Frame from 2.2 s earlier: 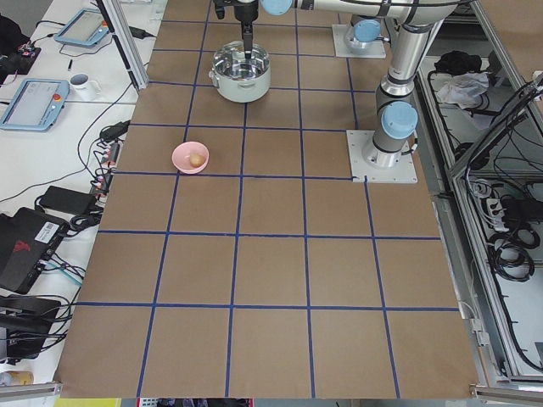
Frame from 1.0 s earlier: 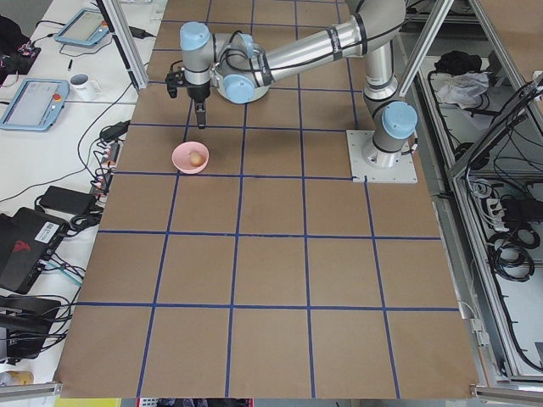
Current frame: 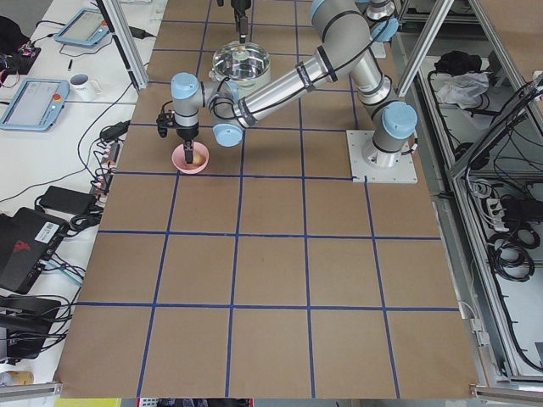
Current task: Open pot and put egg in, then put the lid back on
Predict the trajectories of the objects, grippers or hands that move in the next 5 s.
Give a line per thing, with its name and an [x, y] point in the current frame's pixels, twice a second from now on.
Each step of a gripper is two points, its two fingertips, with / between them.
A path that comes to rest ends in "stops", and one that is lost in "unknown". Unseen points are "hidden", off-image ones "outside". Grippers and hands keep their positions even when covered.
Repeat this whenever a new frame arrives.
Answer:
brown egg: [196, 159] [196, 159] [196, 159] [196, 159] [196, 159] [196, 156] [196, 153] [199, 137] [200, 129] [200, 124] [210, 85]
glass pot lid: [241, 59] [241, 59] [241, 59] [241, 59] [241, 59] [241, 59] [241, 58] [237, 34] [238, 14] [242, 0] hidden
robot's left gripper: [189, 162]/[189, 145] [190, 165]/[192, 148] [191, 167]/[194, 149] [192, 168]/[194, 150] [192, 168]/[195, 153] [193, 166]/[195, 156] [190, 157]/[191, 148] [194, 135]/[194, 126] [193, 134]/[194, 125] [192, 129]/[193, 120] [198, 90]/[199, 82]
robot's right gripper: [242, 43]/[239, 32] [245, 54]/[241, 43] [246, 58]/[243, 48] [247, 59]/[244, 47] [247, 59]/[243, 47] [247, 60]/[244, 49] [245, 56]/[244, 50] [243, 39]/[242, 33] outside outside outside

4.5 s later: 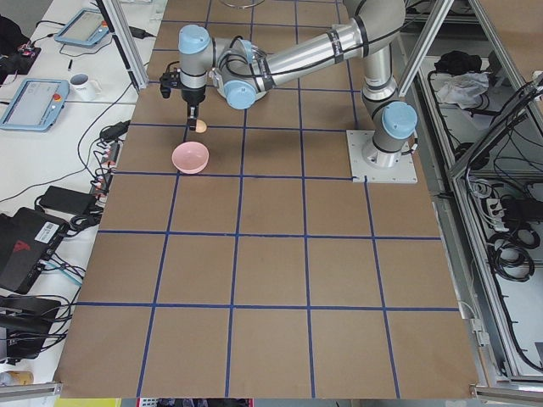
brown egg: [199, 126] [209, 87] [217, 69] [222, 71] [227, 73] hidden hidden hidden hidden hidden hidden
glass pot lid: [242, 0] hidden hidden hidden hidden hidden hidden [245, 19] [246, 39] [246, 54] [244, 57]
robot's left gripper: [193, 130]/[193, 121] [197, 93]/[198, 85] [221, 54]/[222, 46] [236, 53]/[237, 46] [237, 55]/[238, 43] [237, 47]/[239, 32] [256, 38]/[255, 23] [266, 48]/[265, 33] [263, 51]/[263, 34] stops
robot's right gripper: outside outside outside outside outside outside outside [250, 16]/[248, 10] [251, 41]/[248, 36] [252, 49]/[249, 44] [250, 52]/[247, 47]

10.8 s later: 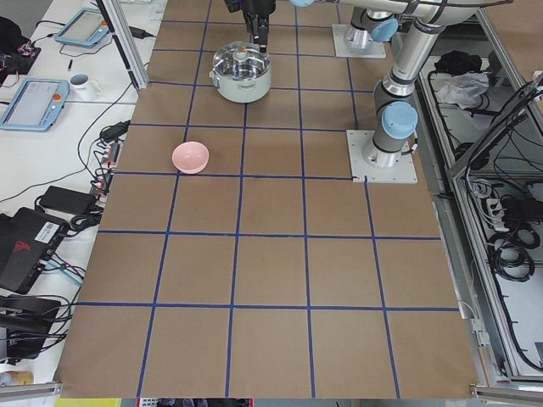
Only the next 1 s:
robot's right gripper: [256, 44]/[250, 34] [245, 9]/outside outside

